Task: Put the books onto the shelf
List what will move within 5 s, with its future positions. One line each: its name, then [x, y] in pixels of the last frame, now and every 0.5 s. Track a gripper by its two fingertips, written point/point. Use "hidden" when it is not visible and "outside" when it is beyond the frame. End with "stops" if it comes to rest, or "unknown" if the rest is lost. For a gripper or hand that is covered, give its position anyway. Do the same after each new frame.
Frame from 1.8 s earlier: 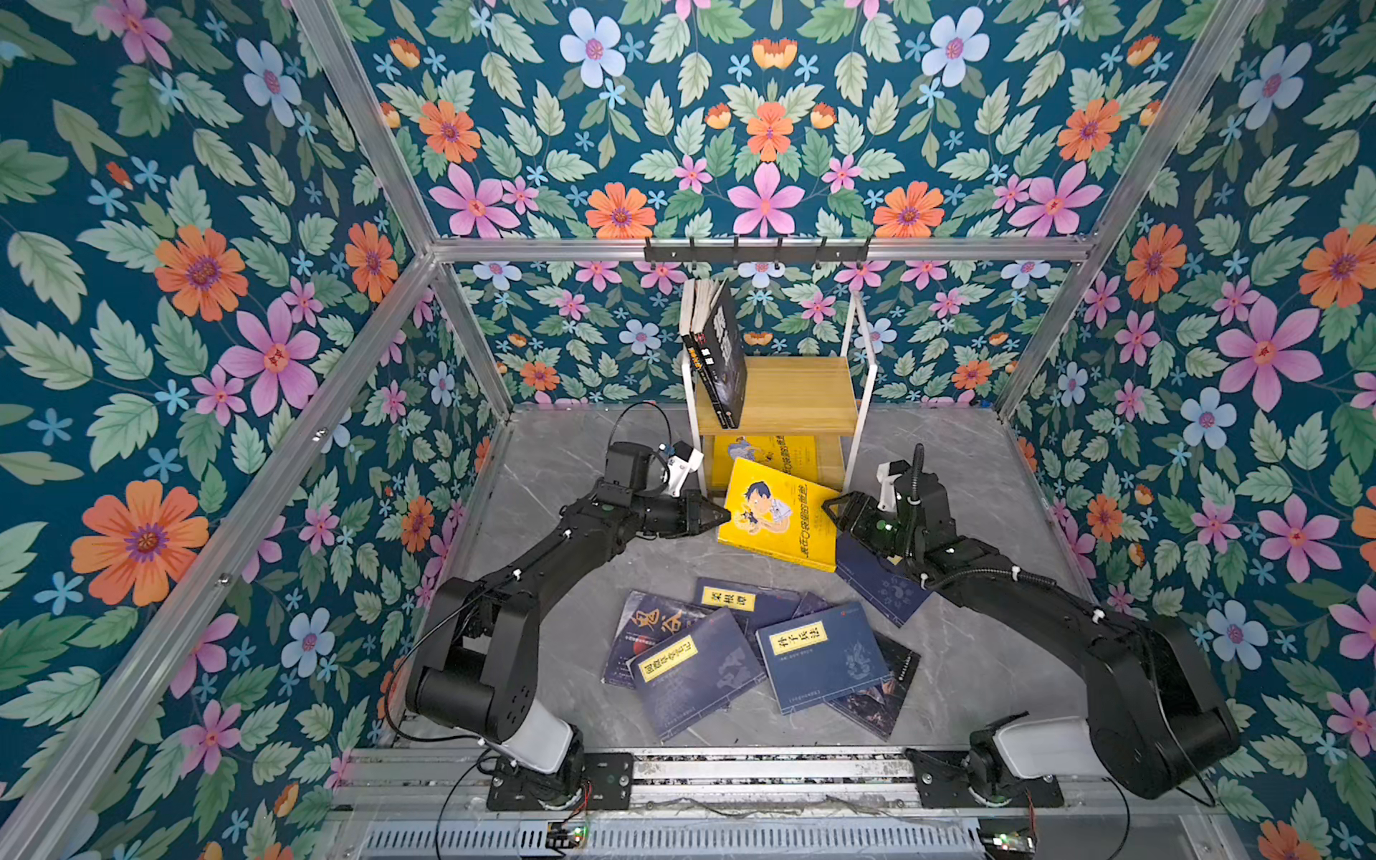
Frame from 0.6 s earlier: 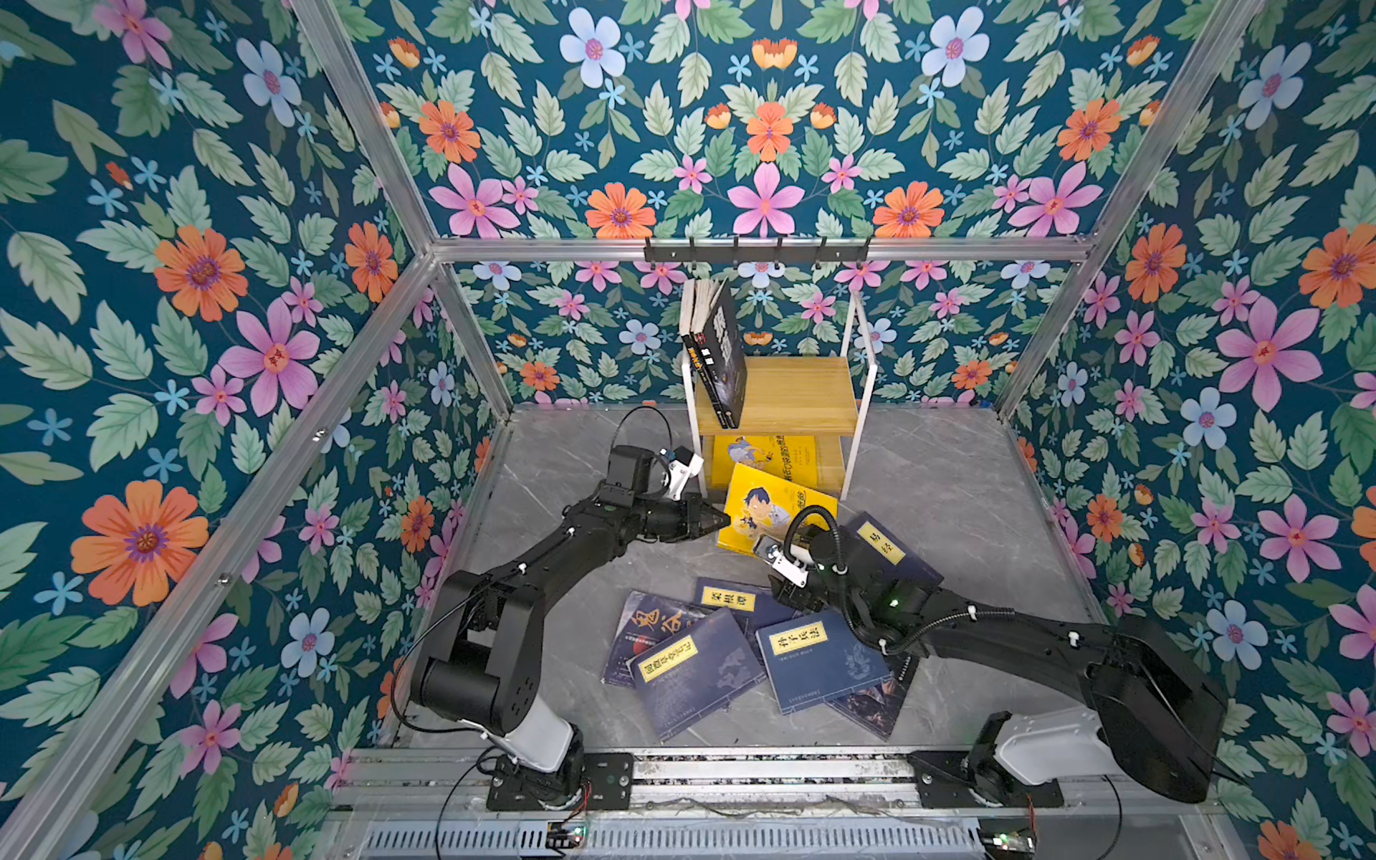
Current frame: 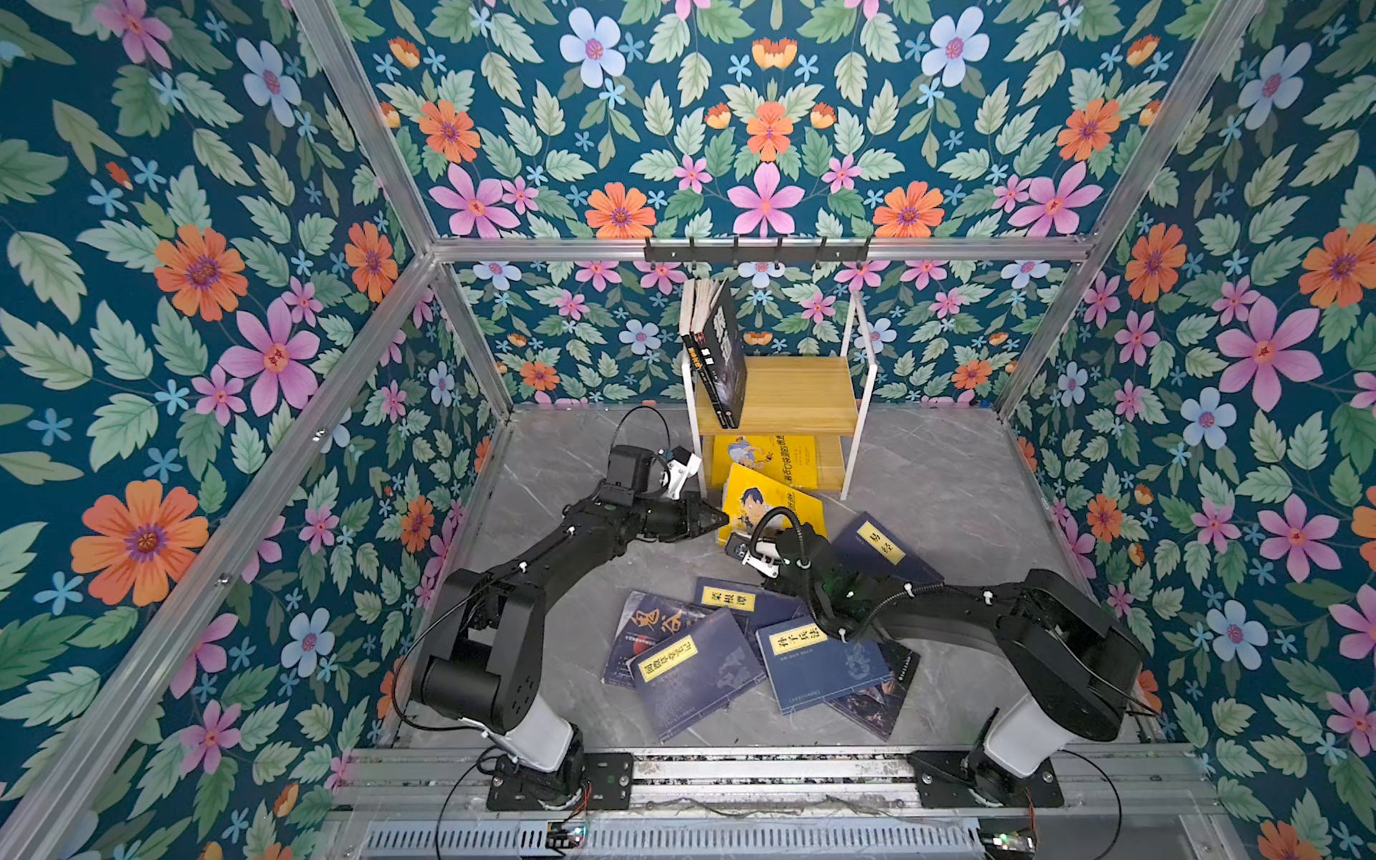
yellow cartoon book: [772, 510] [768, 518] [774, 486] [770, 473] [767, 464] stops
robot's left gripper: [726, 520]/[728, 519] [695, 509]/[718, 505] [610, 505]/[646, 496] [585, 498]/[626, 490] stops
robot's right gripper: [762, 546]/[769, 532] [777, 540]/[779, 534] [785, 505]/[786, 499] [775, 476]/[776, 471] [767, 467]/[767, 461] [767, 499]/[769, 477] [768, 486]/[768, 482] [765, 474]/[766, 470] [762, 476]/[763, 473] [759, 477]/[760, 473] [755, 490]/[758, 469]

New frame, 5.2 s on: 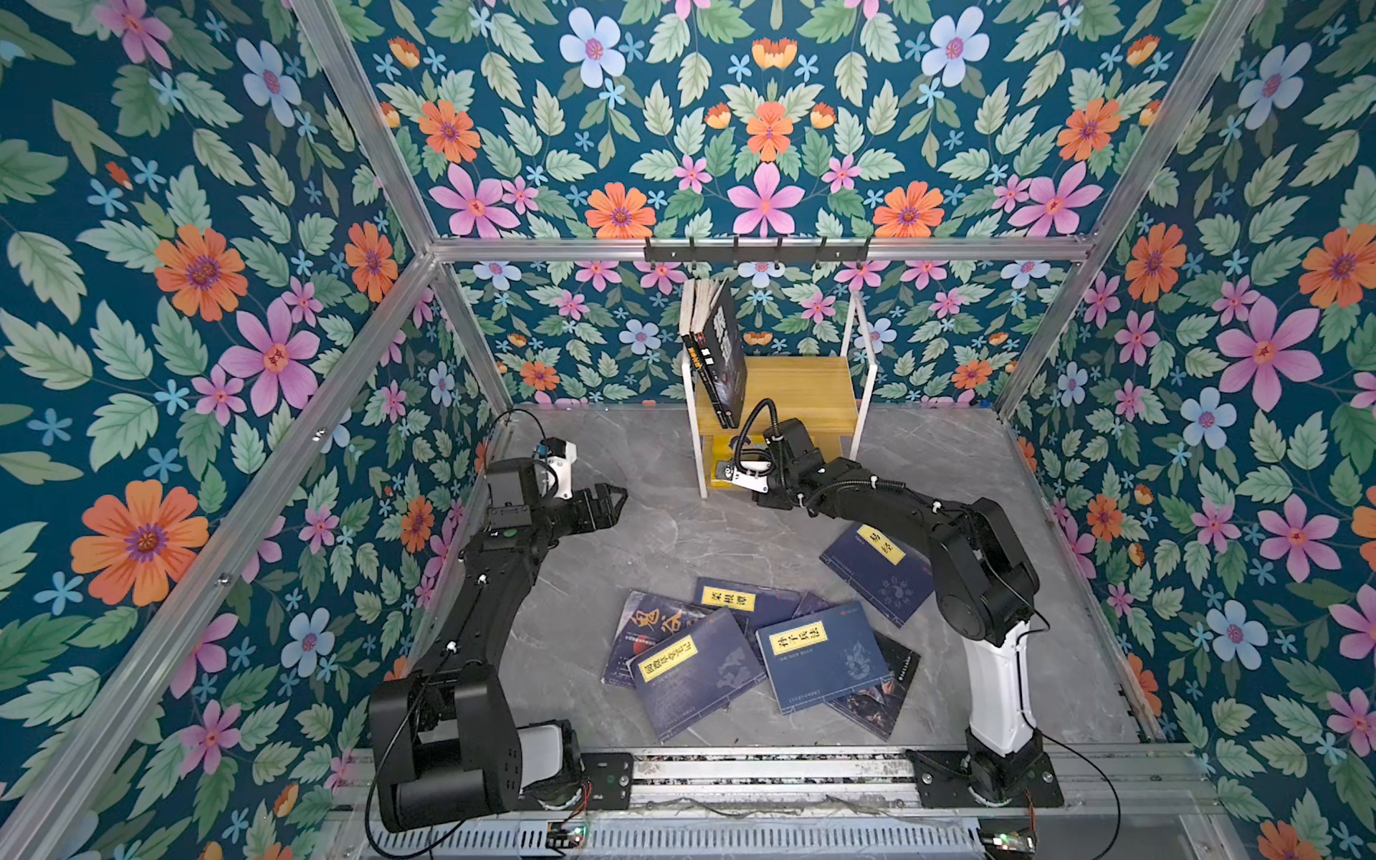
robot's left gripper: [584, 499]/[624, 493] [584, 499]/[624, 493] [584, 499]/[624, 493] [584, 500]/[624, 493] [597, 494]/[638, 497] [651, 533]/[681, 561] [665, 601]/[684, 624] [666, 619]/[683, 640] [664, 631]/[676, 647] stops
robot's right gripper: [756, 488]/[760, 465] [752, 487]/[756, 466] [751, 483]/[755, 463] [751, 484]/[756, 463] [756, 514]/[768, 480] [744, 601]/[750, 554] [743, 663]/[737, 616] [750, 693]/[735, 649] [744, 696]/[729, 655] [737, 682]/[725, 653] [737, 671]/[727, 650]

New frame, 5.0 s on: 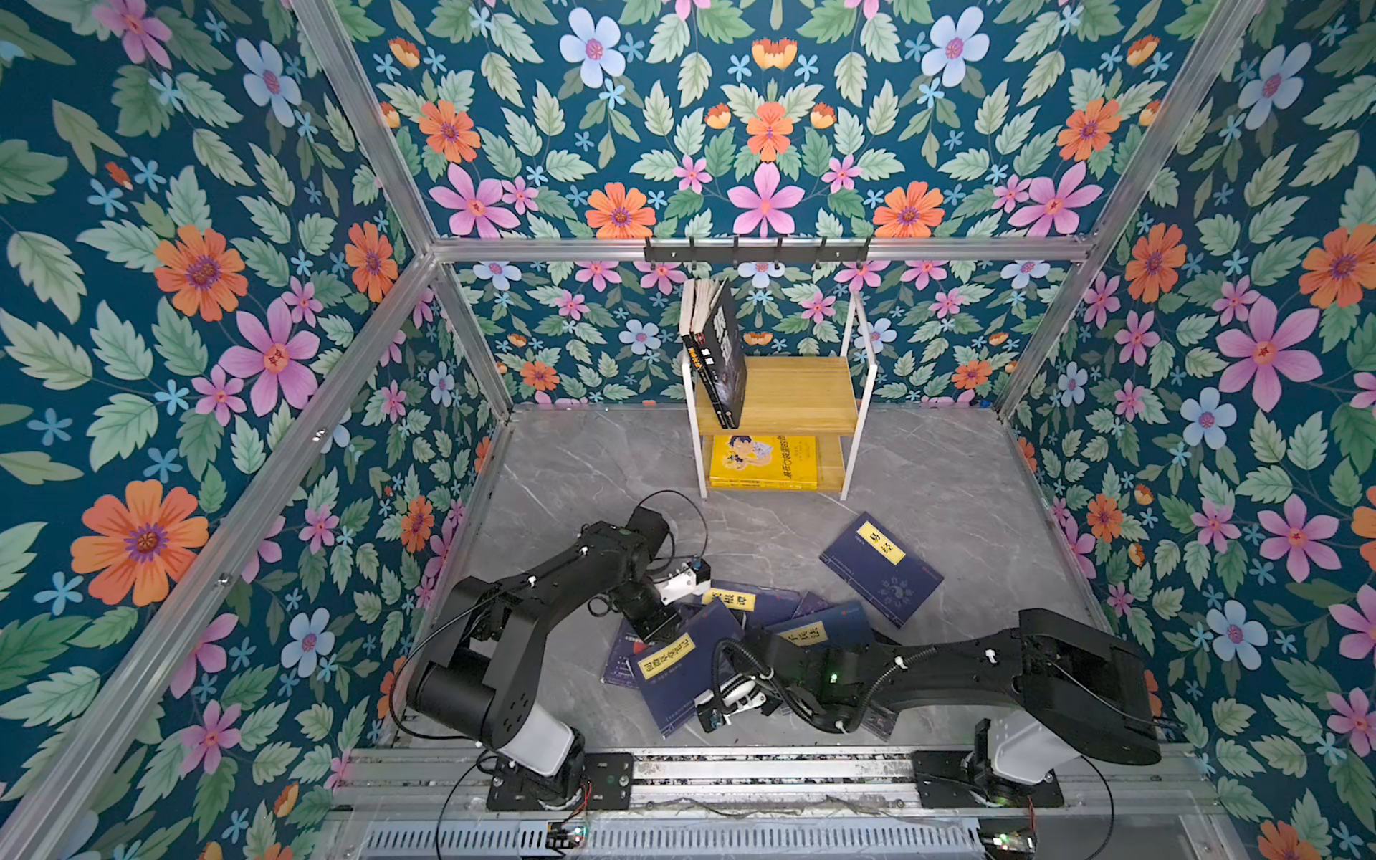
navy book with yellow label: [692, 666] [688, 662] [684, 660] [680, 647] [697, 606] [722, 535] [740, 491] [755, 456] stops
robot's left gripper: [670, 640]/[672, 642] [667, 639]/[669, 641] [667, 638]/[669, 640] [667, 633]/[669, 636] [616, 549]/[638, 558] [580, 539]/[620, 540] stops
robot's right gripper: [737, 671]/[727, 650] [730, 662]/[723, 649] [726, 656]/[717, 639] [712, 643]/[711, 642] [733, 603]/[731, 600] [761, 535]/[761, 531] [787, 491]/[787, 488] [786, 470]/[786, 466] [782, 483]/[782, 469] [783, 465]/[783, 458] [779, 493]/[779, 464]

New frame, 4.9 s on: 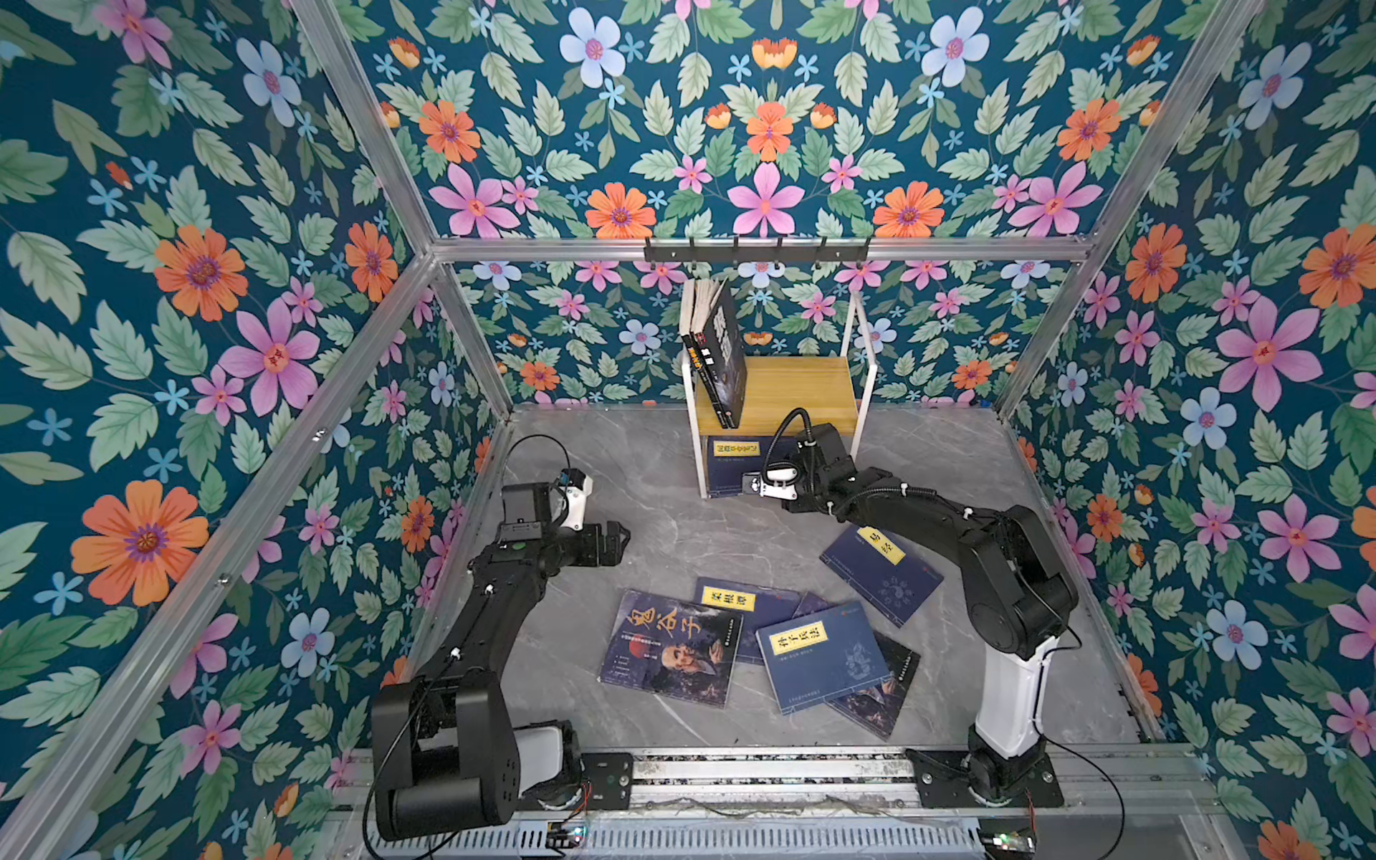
robot's left gripper: [580, 534]/[627, 536] [580, 534]/[627, 535] [579, 532]/[627, 534] [579, 532]/[626, 533] [579, 532]/[626, 534] [578, 533]/[625, 534] [578, 533]/[626, 535] [582, 534]/[629, 536] [604, 548]/[644, 565] [614, 597]/[637, 614] [621, 612]/[628, 617]
robot's right gripper: [782, 491]/[782, 464] [751, 502]/[751, 472] [739, 494]/[741, 469] [744, 480]/[748, 463] [727, 488]/[732, 464] [721, 477]/[726, 459] [719, 478]/[726, 458] [723, 486]/[734, 463] [746, 542]/[772, 523] [727, 612]/[751, 605] [724, 613]/[748, 616]

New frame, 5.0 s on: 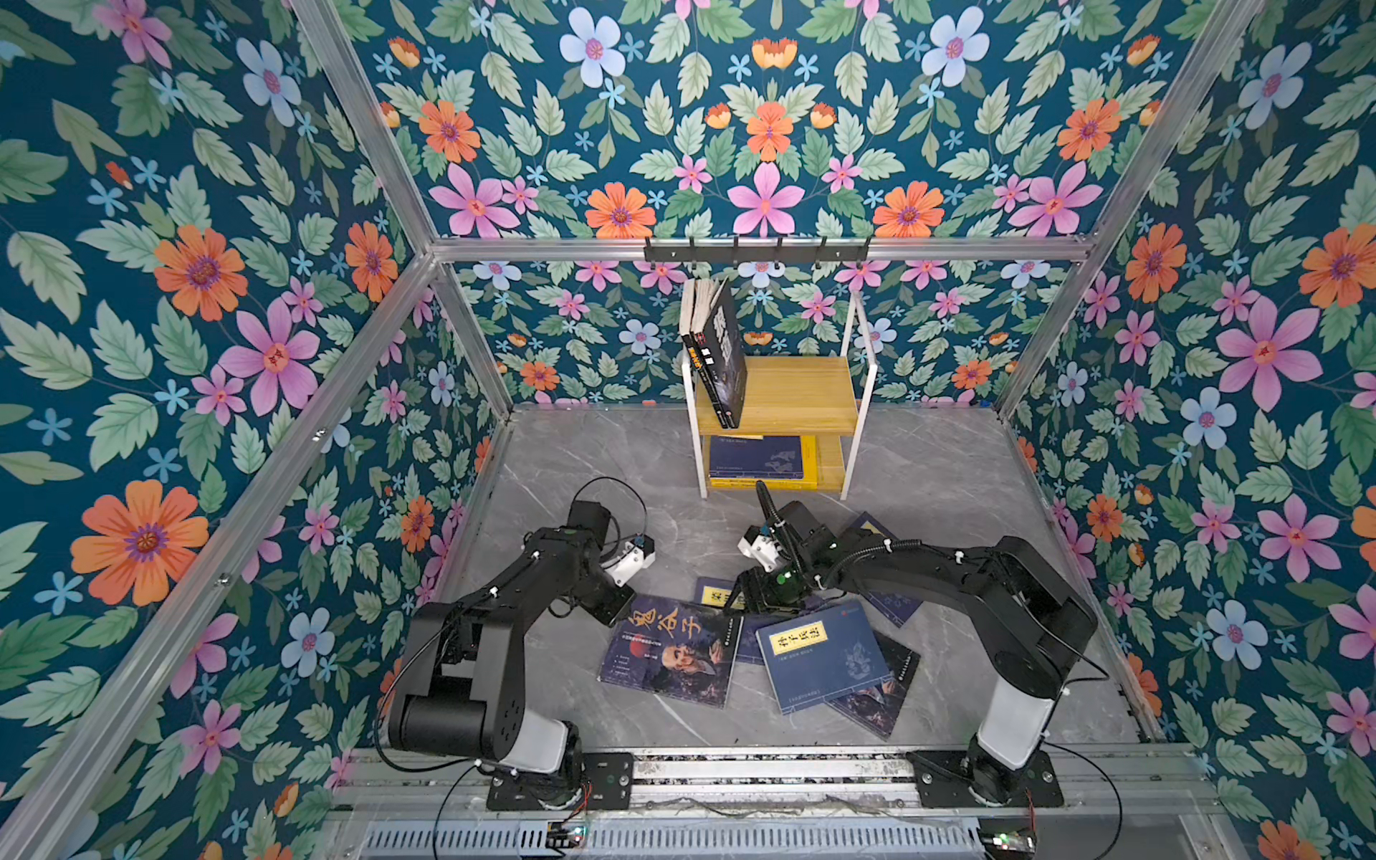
purple book with portrait: [671, 647] [671, 651] [671, 654] [669, 657] [669, 658] [669, 658] [668, 658] [667, 658] [662, 651] [658, 644] [672, 611]
robot's left gripper: [621, 612]/[628, 617] [625, 616]/[628, 618] [626, 615]/[629, 618] [627, 615]/[630, 618] [626, 615]/[629, 617] [626, 615]/[629, 617] [627, 615]/[628, 617] [624, 618]/[626, 619] [622, 617]/[623, 619] [616, 613]/[623, 619] [577, 539]/[617, 566]
robot's right gripper: [724, 613]/[748, 616] [721, 622]/[744, 626] [714, 617]/[729, 622] [711, 615]/[726, 620] [710, 623]/[729, 625] [729, 641]/[753, 642] [713, 675]/[743, 678] [696, 675]/[724, 681] [713, 669]/[727, 671] [703, 658]/[705, 658] [718, 598]/[721, 598]

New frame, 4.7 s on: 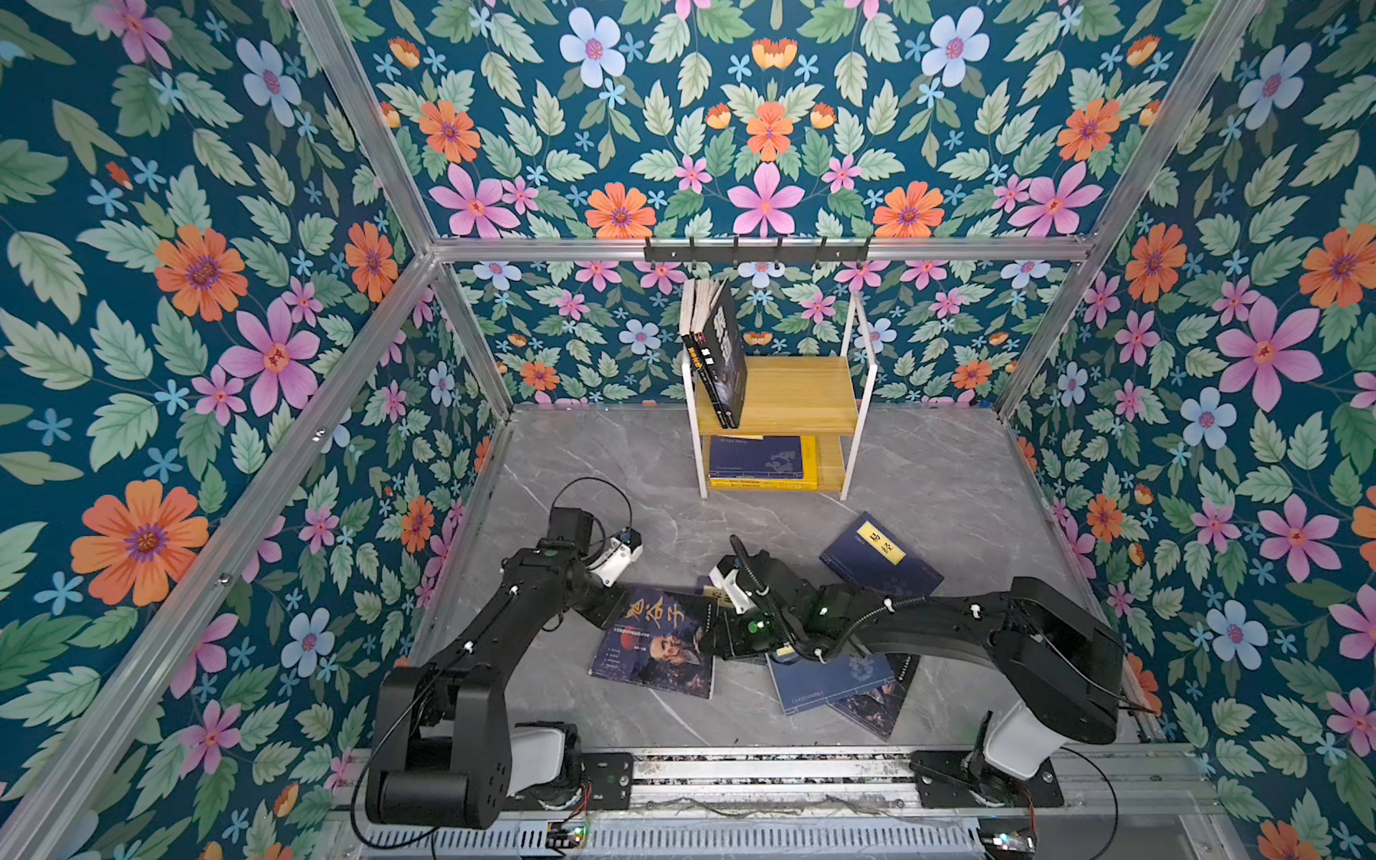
purple book with portrait: [656, 641] [683, 592] [710, 543] [723, 510] [720, 504] [719, 502] [715, 505] [717, 509] [719, 511] [725, 514] [733, 518]
robot's left gripper: [603, 595]/[626, 612] [580, 499]/[623, 530] [599, 439]/[640, 454] [635, 461]/[658, 470] [666, 474]/[672, 478] [673, 473]/[674, 473] [673, 483]/[675, 483] [677, 490]/[679, 489] [680, 490]/[682, 489] [679, 489]/[682, 488] [630, 473]/[648, 468]
robot's right gripper: [701, 644]/[705, 644] [737, 576]/[739, 575] [782, 539]/[784, 539] [776, 528]/[777, 527] [770, 520]/[771, 519] [786, 514]/[795, 512] [828, 537]/[852, 529] [764, 558]/[790, 530] [714, 578]/[739, 532] [719, 543]/[728, 529] [747, 540]/[751, 536]

